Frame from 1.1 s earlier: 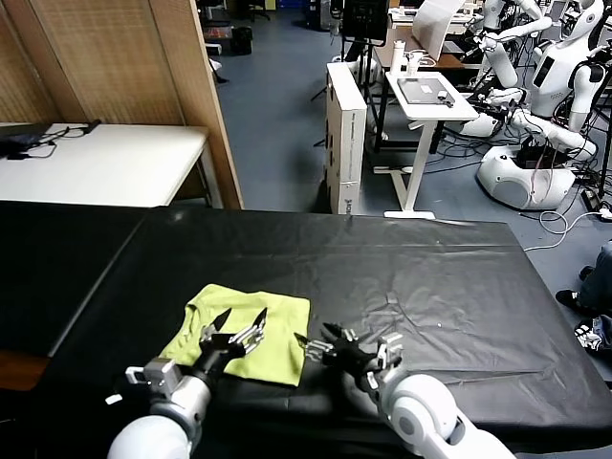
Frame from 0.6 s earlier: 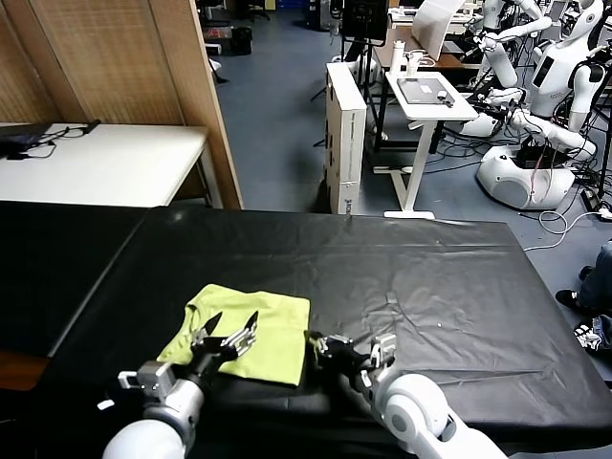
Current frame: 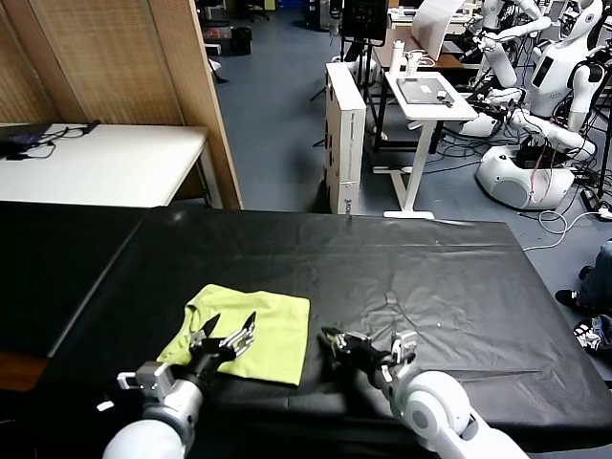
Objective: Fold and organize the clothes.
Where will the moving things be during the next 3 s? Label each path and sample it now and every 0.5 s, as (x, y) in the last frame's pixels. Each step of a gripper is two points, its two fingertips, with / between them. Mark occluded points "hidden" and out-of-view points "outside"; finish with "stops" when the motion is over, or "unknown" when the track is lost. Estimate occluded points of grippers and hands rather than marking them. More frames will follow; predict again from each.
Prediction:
folded lime-green T-shirt: (245, 336) (245, 336) (249, 334) (287, 330) (310, 327) stops
robot's left gripper: (222, 314)/(259, 312) (221, 316)/(258, 313) (216, 317)/(253, 313) (207, 318)/(244, 313) (193, 311)/(231, 306) (176, 312)/(216, 309) (153, 330)/(196, 330)
robot's right gripper: (322, 324)/(319, 325) (325, 322)/(297, 328) (307, 325)/(300, 327) (344, 322)/(341, 323) (383, 300)/(362, 307) (405, 284)/(371, 297) (451, 297)/(409, 308)

